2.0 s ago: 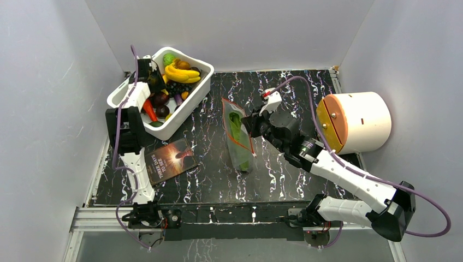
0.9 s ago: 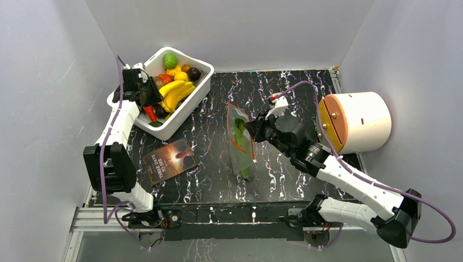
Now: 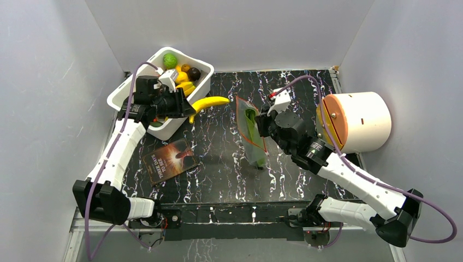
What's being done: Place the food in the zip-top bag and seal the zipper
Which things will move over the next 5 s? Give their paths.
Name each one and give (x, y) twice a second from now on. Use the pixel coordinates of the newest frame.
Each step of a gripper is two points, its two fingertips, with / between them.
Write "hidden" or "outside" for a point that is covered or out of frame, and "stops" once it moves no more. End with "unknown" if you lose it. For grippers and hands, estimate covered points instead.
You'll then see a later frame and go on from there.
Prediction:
clear zip-top bag with orange zipper: (251, 132) (251, 137) (249, 135) (247, 133) (247, 134) (242, 137) (234, 139) (232, 138) (239, 136) (244, 139) (247, 142)
single yellow banana: (208, 103) (216, 109) (222, 116) (228, 119) (232, 120) (232, 128) (228, 139) (230, 145) (238, 145) (242, 149) (245, 152)
green leafy vegetable: (254, 137) (252, 140) (254, 140) (255, 141) (257, 141) (252, 142) (242, 144) (238, 143) (244, 143) (248, 146) (251, 148)
robot's left gripper: (190, 111)/(195, 111) (198, 114)/(202, 114) (205, 121)/(209, 122) (209, 122)/(213, 123) (215, 121)/(220, 122) (221, 119)/(225, 120) (226, 121)/(232, 122) (209, 108)/(224, 112) (204, 120)/(219, 123) (194, 121)/(212, 125) (168, 104)/(184, 102)
robot's right gripper: (256, 117)/(256, 117) (252, 118)/(252, 118) (251, 114)/(251, 114) (248, 114)/(248, 114) (240, 117)/(240, 117) (235, 119)/(235, 119) (234, 120)/(234, 120) (241, 117)/(241, 117) (247, 117)/(247, 117) (253, 121)/(253, 121) (251, 125)/(251, 125)

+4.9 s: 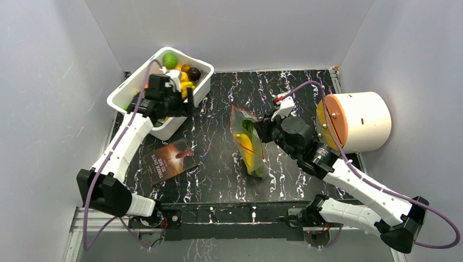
robot's left gripper: (179, 111)/(196, 112) (161, 103)/(175, 100) (162, 103)/(173, 100) (166, 101)/(174, 100) (170, 99)/(173, 99) (169, 98)/(172, 98) (165, 98)/(165, 98) (161, 104)/(173, 101) (166, 107)/(175, 105) (166, 108)/(172, 107) (160, 102)/(166, 100)

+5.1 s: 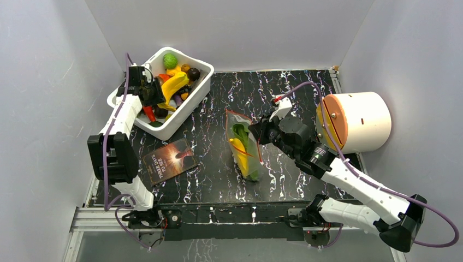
clear zip-top bag with orange zipper: (244, 145) (241, 141) (239, 139) (236, 135) (233, 135) (236, 138) (237, 140) (237, 140) (235, 137) stops
single yellow banana: (240, 155) (240, 152) (238, 148) (233, 142) (229, 140) (231, 140) (230, 140) (230, 139) (227, 140) stops
bunch of yellow bananas: (173, 88) (176, 82) (195, 83) (215, 91) (227, 95) (229, 100) (227, 105) stops
green leafy vegetable: (247, 151) (247, 149) (246, 147) (240, 140) (235, 140) (239, 144) (240, 148) (241, 147) (238, 144) stops
robot's left gripper: (159, 102)/(165, 100) (162, 95)/(168, 93) (186, 95)/(191, 94) (205, 103)/(209, 102) (225, 109)/(227, 108) (222, 111)/(225, 110) (216, 117)/(220, 117) (216, 119)/(222, 118) (214, 121)/(222, 119) (218, 115)/(221, 115) (221, 119)/(223, 119)
robot's right gripper: (249, 126)/(249, 126) (246, 122)/(246, 122) (244, 117)/(244, 117) (241, 111)/(241, 111) (238, 109)/(238, 109) (234, 109)/(234, 109) stops

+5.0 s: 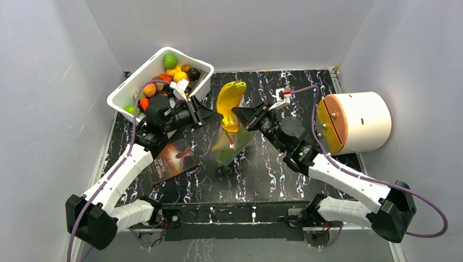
clear zip-top bag with orange zipper: (234, 136) (239, 133) (235, 146) (242, 147) (244, 151) (244, 149) (243, 148) (242, 148) (239, 145) (234, 139) (232, 134)
single yellow banana: (224, 139) (228, 138) (226, 148) (232, 150) (234, 154) (234, 154) (233, 153) (233, 153) (230, 151) (226, 146) (224, 143)
bunch of yellow bananas: (230, 105) (225, 113) (221, 118) (227, 119) (231, 122) (230, 124) (228, 125) (227, 125) (227, 127) (229, 132) (233, 136)
green leafy vegetable: (237, 144) (242, 143) (239, 154) (246, 155) (248, 158) (247, 157) (246, 156) (245, 157) (241, 154) (234, 148) (231, 144)
robot's left gripper: (222, 118)/(223, 117) (214, 123)/(216, 122) (216, 123)/(218, 123) (202, 124)/(207, 124) (212, 137)/(216, 136) (218, 133)/(219, 133) (217, 136)/(219, 136) (219, 137)/(220, 137) (222, 139)/(222, 138) (219, 128)/(219, 128) (221, 126)/(221, 126)
robot's right gripper: (233, 108)/(233, 108) (232, 108)/(232, 108) (227, 111)/(227, 111) (238, 112)/(238, 112) (241, 115)/(241, 115) (239, 116)/(239, 116) (237, 117)/(237, 117) (234, 118)/(234, 118) (232, 119)/(232, 119) (240, 122)/(240, 122) (242, 116)/(242, 116)

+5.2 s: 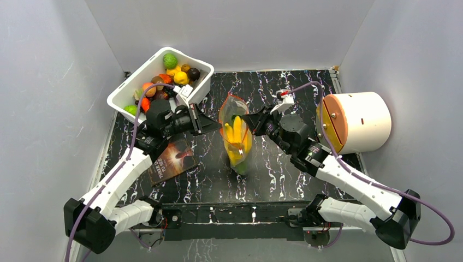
single yellow banana: (229, 144) (224, 147) (223, 147) (226, 146) (226, 146) (226, 145) (226, 144) (226, 144) (226, 144) (228, 144) (242, 143)
bunch of yellow bananas: (238, 137) (235, 141) (236, 142) (238, 142) (237, 142) (236, 143) (235, 142) (235, 142) (235, 141) (237, 141) (249, 139)
green leafy vegetable: (238, 145) (232, 147) (231, 148) (234, 147) (234, 147) (234, 147) (233, 147) (234, 147) (233, 147) (235, 146) (250, 143)
robot's left gripper: (222, 126)/(222, 126) (227, 127)/(227, 127) (218, 119)/(226, 119) (198, 103)/(210, 102) (172, 100)/(183, 97) (146, 89)/(159, 87) (146, 88)/(159, 87) (143, 89)/(157, 88) (145, 92)/(156, 91) (146, 91)/(156, 90) (140, 83)/(156, 81)
robot's right gripper: (244, 116)/(244, 116) (245, 120)/(245, 120) (249, 121)/(249, 121) (250, 123)/(250, 123) (246, 125)/(246, 125) (244, 125)/(244, 125) (244, 123)/(244, 123) (244, 122)/(244, 122) (244, 122)/(244, 122) stops

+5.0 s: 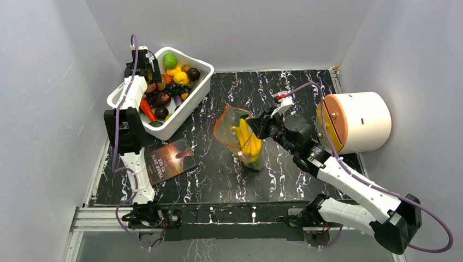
orange-pink peach: (150, 87) hidden hidden (152, 89) (164, 94) (189, 104) (206, 117) (218, 132) (231, 147) (236, 154) (237, 155)
robot's left gripper: (140, 82)/(155, 80) (142, 88)/(157, 87) (145, 88)/(155, 87) (143, 87)/(154, 85) (157, 101)/(167, 98) (187, 108)/(194, 107) (211, 119)/(215, 122) (217, 123)/(223, 127) (215, 121)/(223, 125) (189, 105)/(203, 105) (153, 95)/(167, 92)

